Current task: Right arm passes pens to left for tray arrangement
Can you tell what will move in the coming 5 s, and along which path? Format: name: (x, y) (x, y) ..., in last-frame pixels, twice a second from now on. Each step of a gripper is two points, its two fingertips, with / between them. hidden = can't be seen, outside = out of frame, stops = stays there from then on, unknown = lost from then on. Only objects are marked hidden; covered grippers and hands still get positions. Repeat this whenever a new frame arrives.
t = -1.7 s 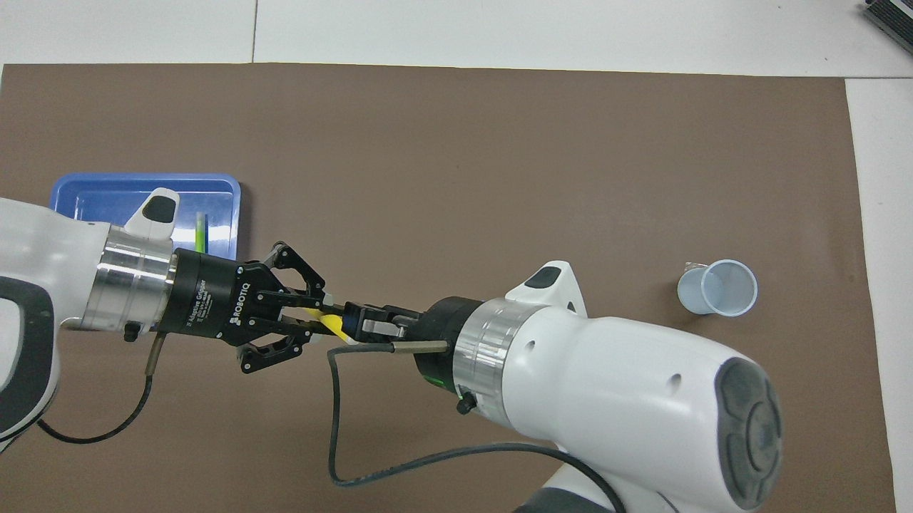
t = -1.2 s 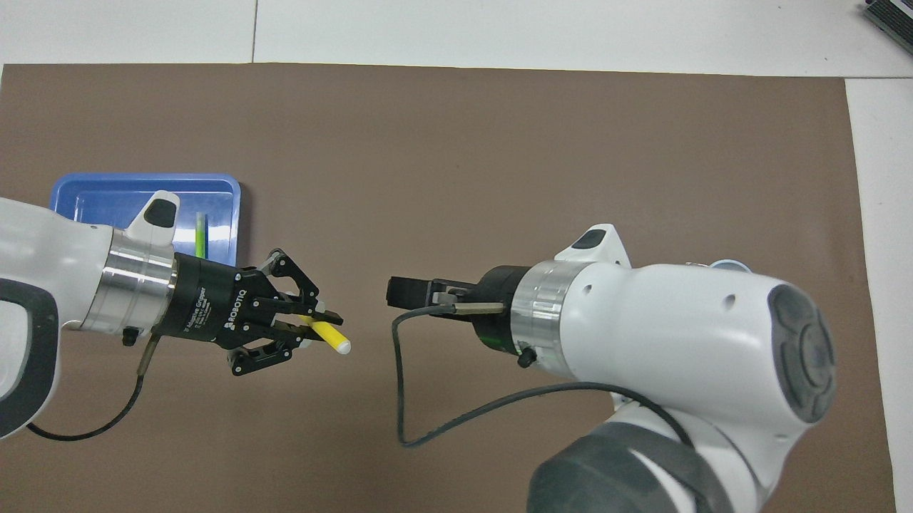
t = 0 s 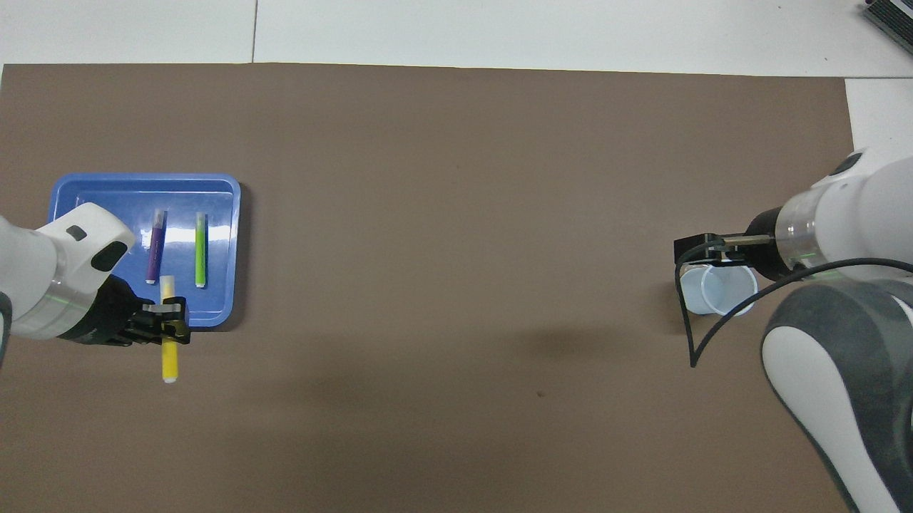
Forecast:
yellow pen: (168, 329) (56, 312) (54, 300) (89, 266) (102, 259) stops
robot's left gripper: (159, 333)/(146, 335) (69, 319)/(55, 319) (73, 292)/(60, 291) (98, 271)/(86, 270) (115, 263)/(104, 263) (105, 259)/(95, 259) (108, 257)/(91, 257) (116, 256)/(82, 255) (118, 254)/(63, 252) (107, 241)/(48, 239) (119, 219)/(55, 220)
robot's right gripper: (776, 261)/(706, 262) (819, 245)/(743, 245) (803, 250)/(728, 252) (804, 251)/(729, 253) (808, 251)/(732, 252) (812, 256)/(735, 259) (836, 257)/(758, 256) (850, 258)/(772, 254) (850, 258)/(772, 254) (850, 258)/(772, 254) (838, 258)/(763, 254)

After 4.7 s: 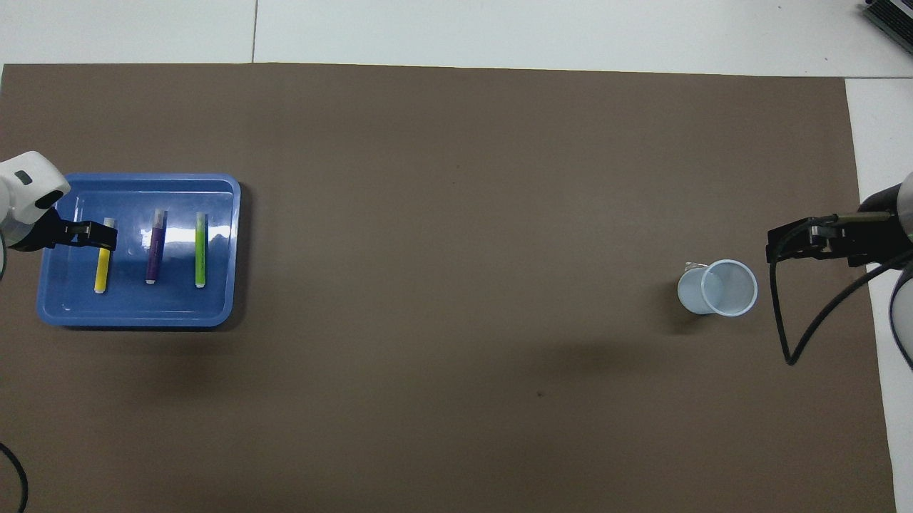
robot's left gripper: (111, 230)/(50, 230) (130, 209)/(65, 212) (105, 203)/(31, 207) (81, 237)/outside (57, 257)/outside (66, 253)/outside (87, 253)/(5, 257) (86, 252)/(5, 256) (86, 252)/(4, 256) (93, 251)/(14, 257) (90, 250)/(12, 256)

